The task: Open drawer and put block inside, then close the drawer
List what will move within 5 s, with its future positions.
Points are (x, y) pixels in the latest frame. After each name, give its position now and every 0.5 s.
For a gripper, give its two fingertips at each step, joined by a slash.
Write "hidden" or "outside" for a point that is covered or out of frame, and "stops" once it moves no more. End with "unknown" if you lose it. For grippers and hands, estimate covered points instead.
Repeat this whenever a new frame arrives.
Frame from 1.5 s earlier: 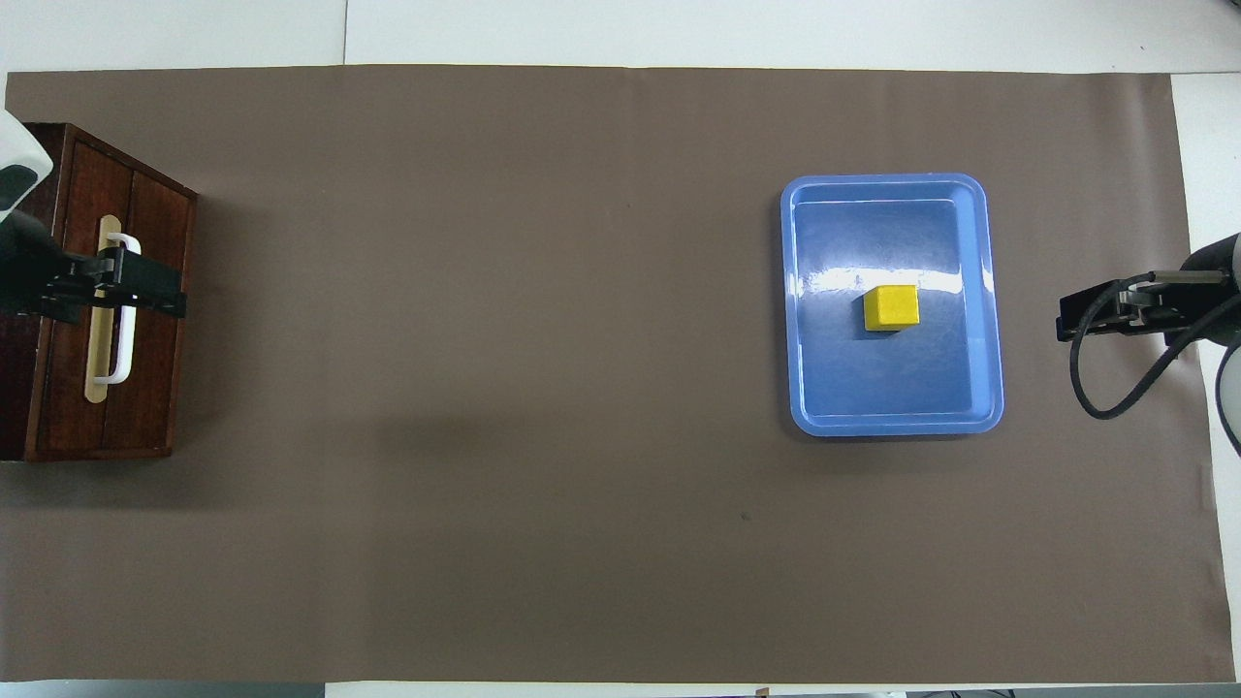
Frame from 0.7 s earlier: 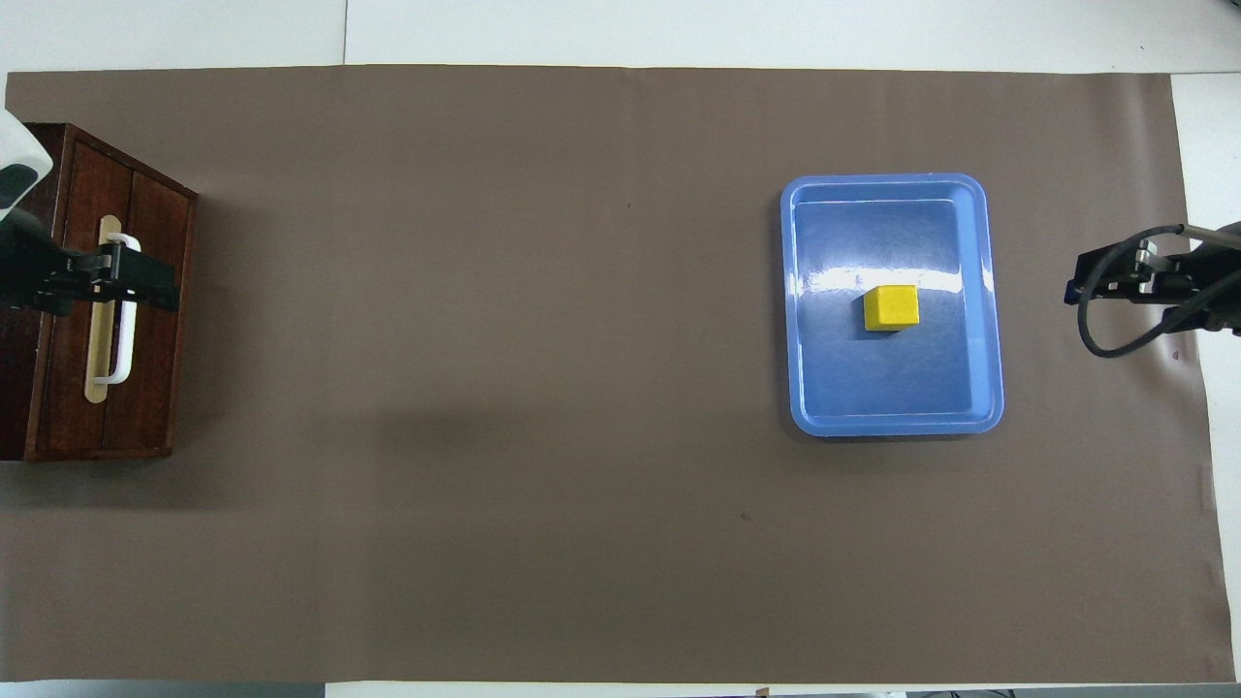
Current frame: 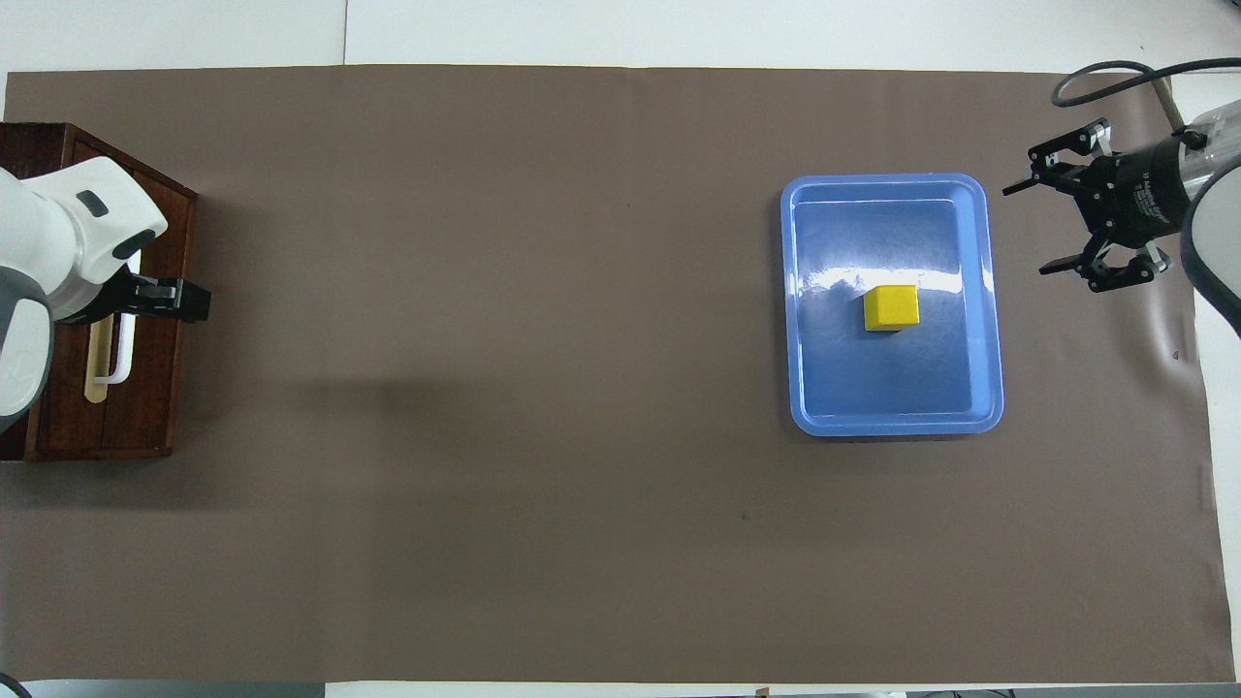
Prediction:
wooden drawer with white handle: (47, 302) (47, 302) (47, 302) (47, 302) (62, 302) (105, 302) (137, 302) (145, 302) stops
robot's left gripper: (181, 309)/(80, 301) (211, 313)/(119, 300) (207, 303)/(117, 287) (210, 302)/(123, 285) (271, 287)/(187, 277) (312, 287)/(229, 281) (344, 293)/(263, 289) (350, 295)/(269, 291) (350, 297)/(268, 293) (342, 283)/(255, 284) (333, 273)/(245, 291)
robot's right gripper: (1049, 264)/(1013, 192) (959, 268)/(947, 198) (937, 295)/(927, 231) (925, 318)/(914, 255) (911, 330)/(904, 268) (910, 331)/(904, 270) (907, 334)/(901, 274) (895, 332)/(892, 272) (891, 333)/(887, 279) (886, 327)/(883, 289) (889, 315)/(886, 276)

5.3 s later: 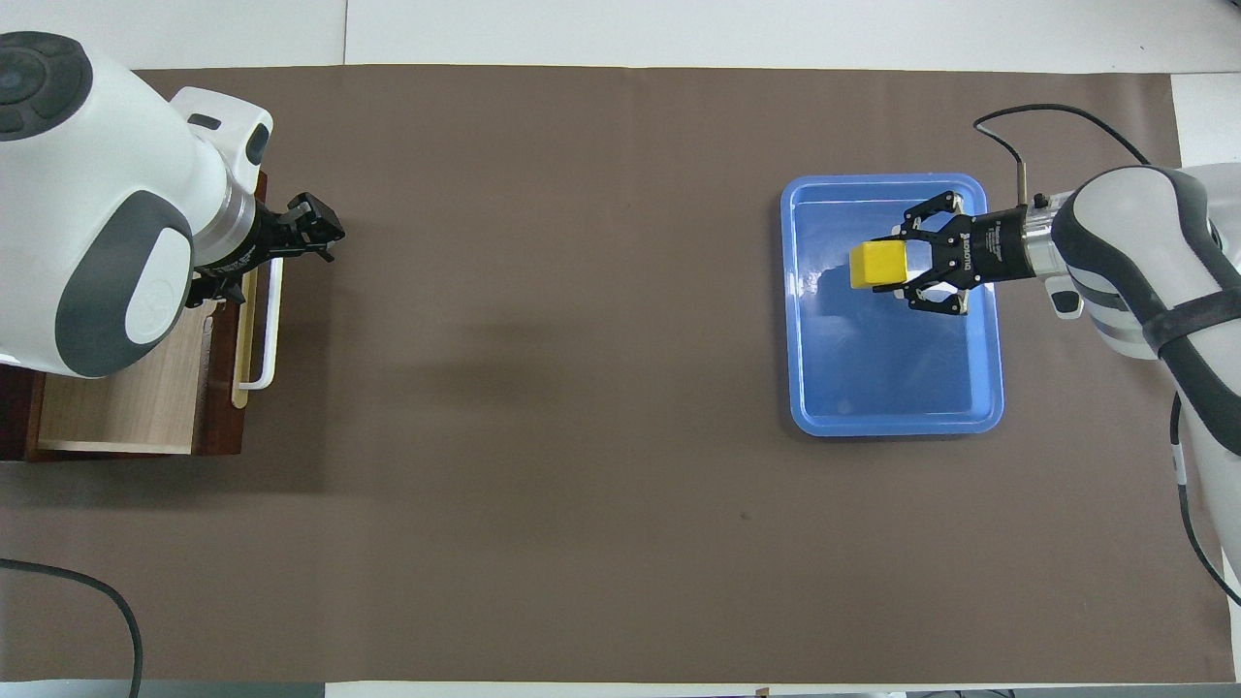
yellow block: (878, 264) (779, 215) (568, 240) (556, 232) stops
robot's left gripper: (322, 250)/(241, 292) (315, 206)/(278, 286) (336, 187)/(335, 273) (452, 208)/(458, 289) (503, 208)/(513, 287) (512, 188)/(526, 266) (534, 192)/(546, 270) (529, 194)/(539, 262) stops
robot's right gripper: (870, 283)/(868, 242) (761, 240)/(758, 197) (574, 267)/(571, 222) (551, 251)/(552, 206) stops

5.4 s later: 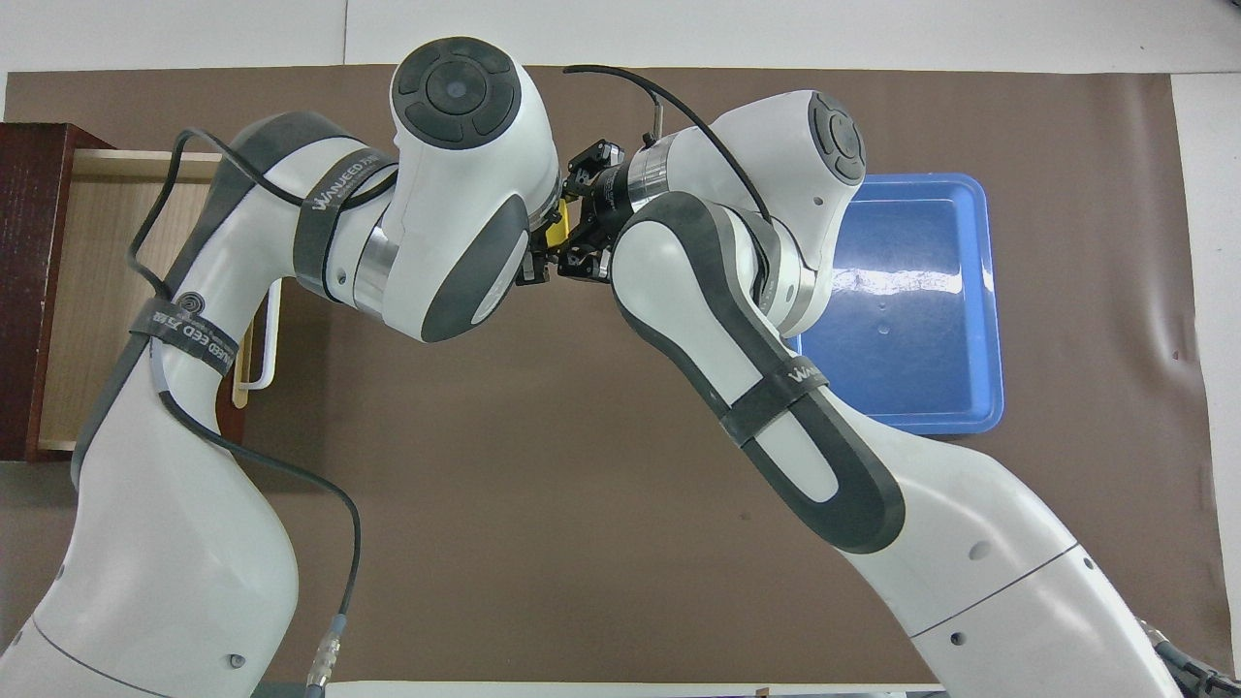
yellow block: (551, 225) (549, 231) (531, 268) (502, 310) stops
robot's left gripper: (528, 204)/(535, 257) (531, 209)/(538, 261) (490, 199)/(498, 239) (487, 217)/(487, 217) (488, 216)/(488, 217) (497, 220)/(497, 220) (491, 205)/(488, 252) (440, 201)/(412, 277) (421, 249)/(362, 305) (402, 287)/(329, 329) (339, 270)/(273, 322)
robot's right gripper: (545, 252)/(551, 197) (550, 257)/(560, 181) (561, 251)/(571, 175) (575, 246)/(586, 171) (576, 246)/(586, 172) (578, 244)/(589, 169) (626, 233)/(630, 153) (685, 235)/(678, 150) (776, 255)/(751, 169) (908, 272)/(857, 191) (1068, 272)/(981, 215)

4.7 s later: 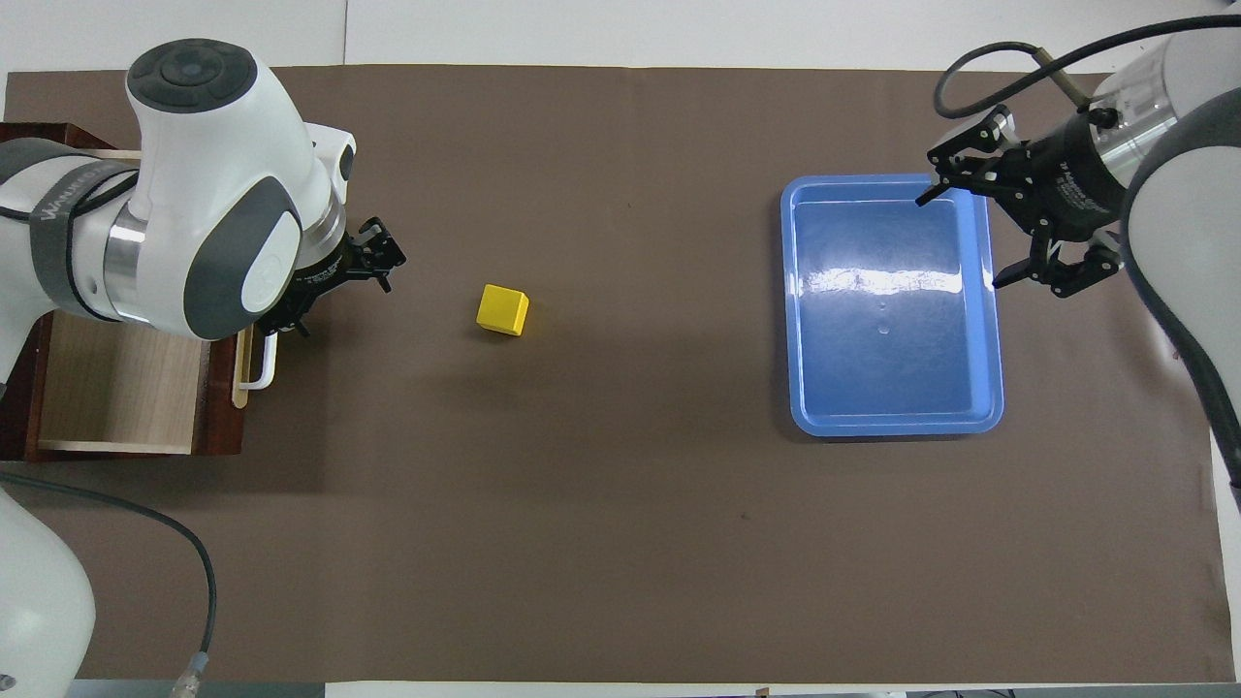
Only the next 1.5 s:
robot's left gripper: (381, 285)/(307, 326) (303, 243)/(246, 303) (299, 232)/(242, 292) (299, 232)/(242, 292)
robot's right gripper: (990, 275)/(922, 200) (1087, 270)/(988, 238) (1128, 253)/(1026, 257) (1132, 250)/(1031, 257)

